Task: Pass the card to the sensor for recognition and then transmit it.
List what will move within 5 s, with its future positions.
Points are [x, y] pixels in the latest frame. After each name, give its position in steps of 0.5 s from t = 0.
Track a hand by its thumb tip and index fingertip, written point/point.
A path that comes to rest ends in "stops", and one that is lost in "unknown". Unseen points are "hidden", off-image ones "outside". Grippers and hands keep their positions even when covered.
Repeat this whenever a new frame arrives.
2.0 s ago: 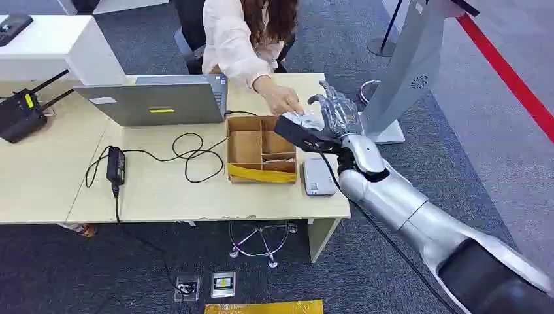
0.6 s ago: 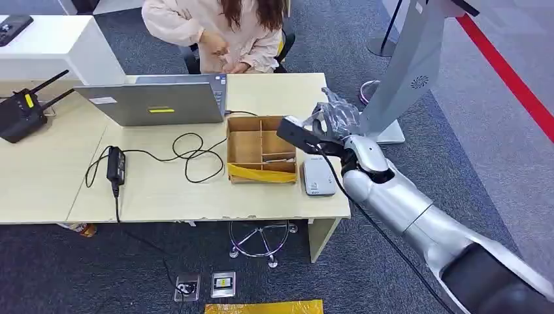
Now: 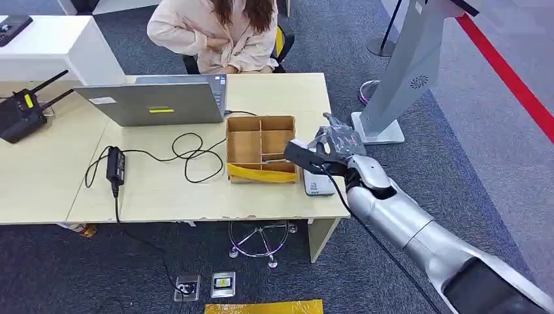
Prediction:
white ID card: [309, 147] [309, 157] [313, 162] [312, 165] [315, 165] [319, 165] hidden [347, 133] [325, 118] [311, 114] [310, 114]
robot hand: [312, 151]/[309, 145] [311, 160]/[307, 154] [315, 166]/[312, 160] [318, 170]/[314, 166] [324, 172]/[322, 167] [330, 173]/[329, 168] [354, 167]/[355, 160] [348, 139]/[345, 134] [331, 122]/[327, 115] [318, 118]/[314, 110] [318, 120]/[315, 111]
human hand on the left: [227, 41]/[227, 47] [229, 44]/[229, 49] [229, 44]/[229, 49] [229, 44]/[229, 49] [229, 44]/[229, 49] [229, 44]/[229, 49] [228, 44]/[228, 49] [228, 45]/[228, 50] [222, 51]/[221, 56] [221, 56]/[220, 60] [219, 56]/[218, 61]
human hand on the right: [224, 69]/[218, 74] [225, 69]/[219, 74] [225, 69]/[219, 74] [225, 69]/[219, 74] [225, 69]/[219, 74] [225, 69]/[219, 74] [228, 68]/[221, 74] [270, 46]/[280, 61] [294, 71]/[312, 89] [316, 95]/[316, 108] [319, 103]/[315, 114]

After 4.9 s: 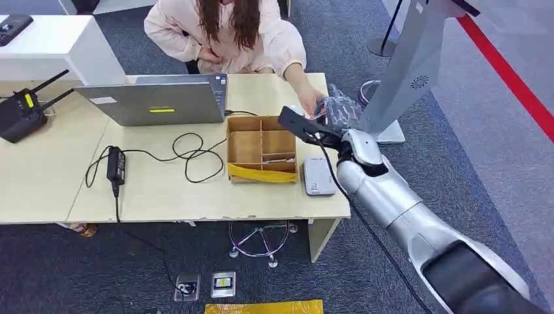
white ID card: [310, 114] [311, 113] [287, 97] [279, 96] stops
robot hand: [318, 119]/[314, 113] [321, 124]/[319, 102] [326, 127]/[332, 80] [329, 139]/[338, 89] [314, 163]/[327, 101] [302, 184]/[309, 124] [290, 191]/[294, 134] [278, 189]/[282, 136] [268, 187]/[272, 138] stops
human hand on the left: [219, 57]/[218, 62] [217, 53]/[217, 57] [220, 48]/[220, 52] [227, 42]/[225, 49] stops
human hand on the right: [319, 102]/[315, 114] [319, 107]/[314, 114] [288, 88]/[293, 95] [222, 48]/[216, 54] [255, 71]/[251, 75] stops

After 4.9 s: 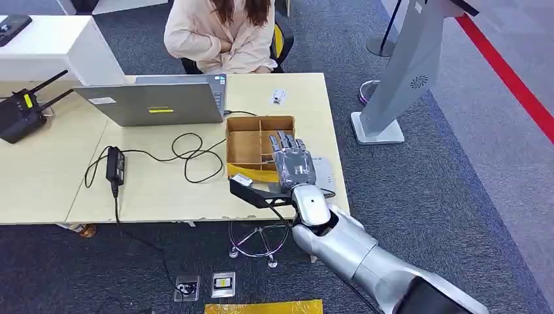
robot hand: [269, 185]/[272, 136] [271, 182]/[271, 135] [269, 180]/[268, 139] [271, 180]/[271, 140] [270, 177]/[268, 138] [268, 176]/[265, 136] [269, 175]/[266, 137] [270, 174]/[268, 138] [271, 173]/[270, 139] [270, 172]/[266, 143] [270, 170]/[265, 147]

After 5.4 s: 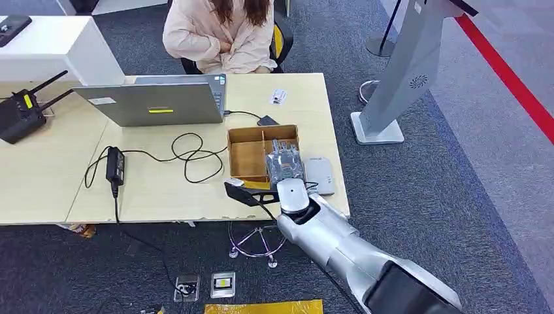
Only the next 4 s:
small key card: hidden hidden hidden hidden hidden hidden hidden [293, 88] [281, 93]
robot hand: [274, 168]/[274, 152] [274, 168]/[275, 153] [266, 149]/[262, 134] [257, 116]/[251, 101] [274, 107]/[270, 92] [293, 106]/[290, 90] [301, 106]/[298, 89] [300, 113]/[296, 79] [327, 118]/[326, 83]
human hand on the left: [230, 44]/[229, 49] [230, 44]/[229, 49] [230, 44]/[229, 49] [242, 34]/[248, 42] [245, 82]/[257, 103] [276, 104]/[280, 118] [293, 107]/[292, 117] [291, 87]/[290, 94] [280, 89]/[278, 95]

